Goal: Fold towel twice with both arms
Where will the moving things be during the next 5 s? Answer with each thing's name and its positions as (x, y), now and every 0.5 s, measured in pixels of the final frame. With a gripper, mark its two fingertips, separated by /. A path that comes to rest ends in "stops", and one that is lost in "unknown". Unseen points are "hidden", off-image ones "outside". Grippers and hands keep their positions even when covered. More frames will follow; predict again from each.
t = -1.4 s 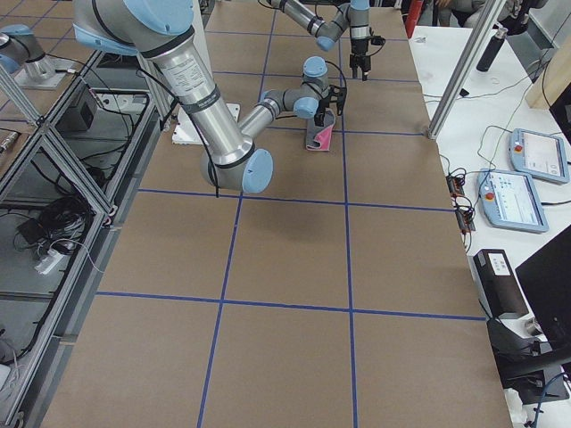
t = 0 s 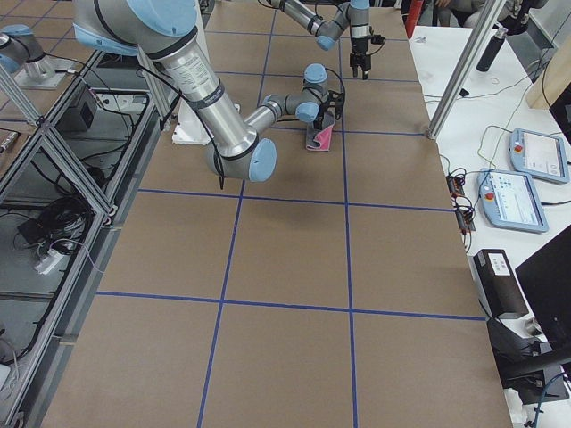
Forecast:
robot's right gripper: (325, 110)/(320, 127) (337, 118)/(331, 135) (351, 130)/(345, 147) (352, 126)/(346, 144) (331, 129)/(324, 146) (312, 130)/(305, 146) (308, 135)/(301, 149) (312, 139)/(307, 151) (313, 139)/(309, 148) (312, 142)/(311, 144) (310, 138)/(310, 139)

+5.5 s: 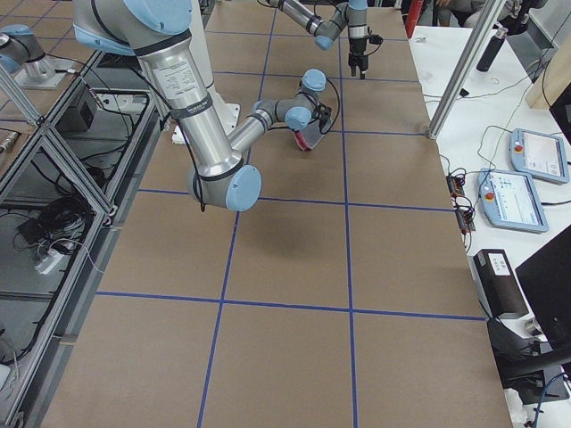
grey and pink towel: (310, 133) (303, 127) (296, 121) (293, 118) (293, 118) (293, 118) (293, 118) (294, 118) (296, 119) stops
robot's left gripper: (352, 75)/(360, 78) (352, 74)/(360, 78) (352, 74)/(360, 77) (352, 74)/(360, 77) (352, 74)/(360, 77) (352, 74)/(360, 78) (351, 75)/(359, 78) (350, 75)/(358, 78) (350, 75)/(358, 79) (345, 74)/(353, 76) (322, 81)/(331, 82)
robot's right gripper: (295, 128)/(295, 128) (279, 107)/(279, 107) (281, 98)/(281, 98) (284, 91)/(280, 103) (294, 91)/(289, 107) (307, 99)/(303, 116) (315, 102)/(310, 120) (320, 108)/(316, 125) (331, 109)/(326, 126) (351, 114)/(345, 133) (367, 128)/(362, 149)

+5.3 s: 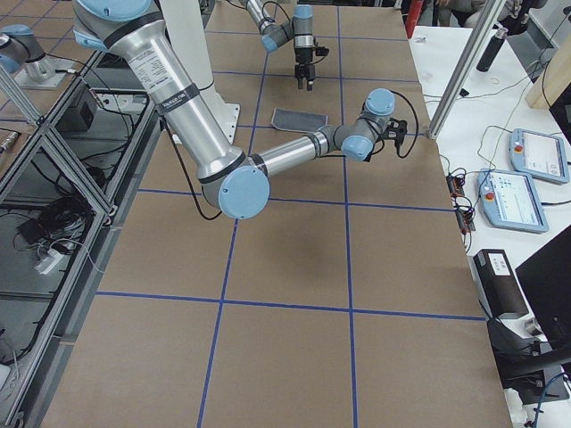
grey and pink towel: (300, 121) (300, 121) (300, 121) (300, 121) (300, 121) (299, 122) (301, 123) (308, 124) (312, 122) (316, 120) (319, 119)
robot's left gripper: (300, 88)/(308, 90) (277, 101)/(283, 104) (274, 104)/(280, 108) (275, 108)/(279, 111) (276, 109)/(278, 111) (277, 111)/(277, 111) (284, 113)/(285, 113) (308, 115)/(308, 115) (320, 110)/(320, 110) (321, 110)/(321, 110) (325, 109)/(325, 109)

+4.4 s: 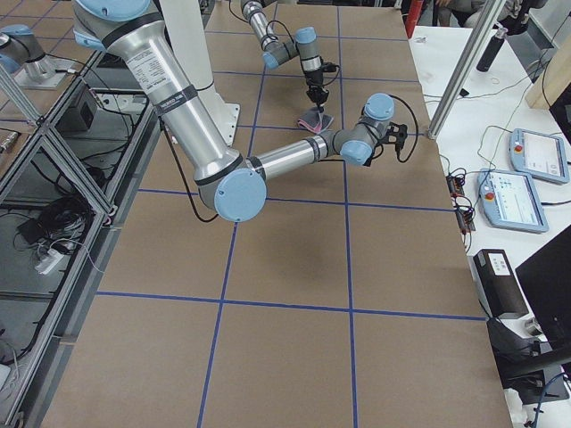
robot's left gripper: (320, 110)/(321, 110) (324, 109)/(324, 109) (327, 110)/(327, 110) (329, 112)/(330, 112) (328, 109)/(336, 110) (328, 106)/(340, 107) (333, 108)/(346, 109) (341, 107)/(354, 108) (343, 106)/(357, 106) (333, 108)/(348, 108) (320, 114)/(334, 116)

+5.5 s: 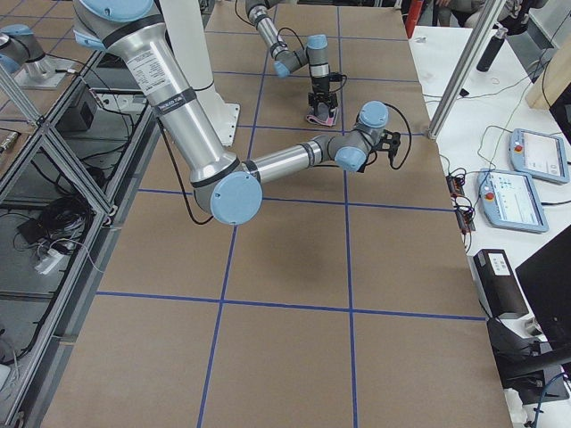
robot's left gripper: (316, 114)/(330, 116) (326, 99)/(340, 99) (351, 68)/(361, 70) (360, 37)/(364, 45) (354, 18)/(352, 29) (343, 14)/(341, 24) (335, 4)/(333, 13) outside outside stops
robot's right gripper: (365, 146)/(360, 167) (370, 143)/(364, 164) (377, 164)/(377, 187) (384, 202)/(390, 224) (373, 232)/(382, 256) (366, 249)/(373, 275) (360, 251)/(364, 280) (343, 248)/(345, 279) (323, 261)/(323, 293) (316, 265)/(315, 298) (310, 268)/(309, 301)

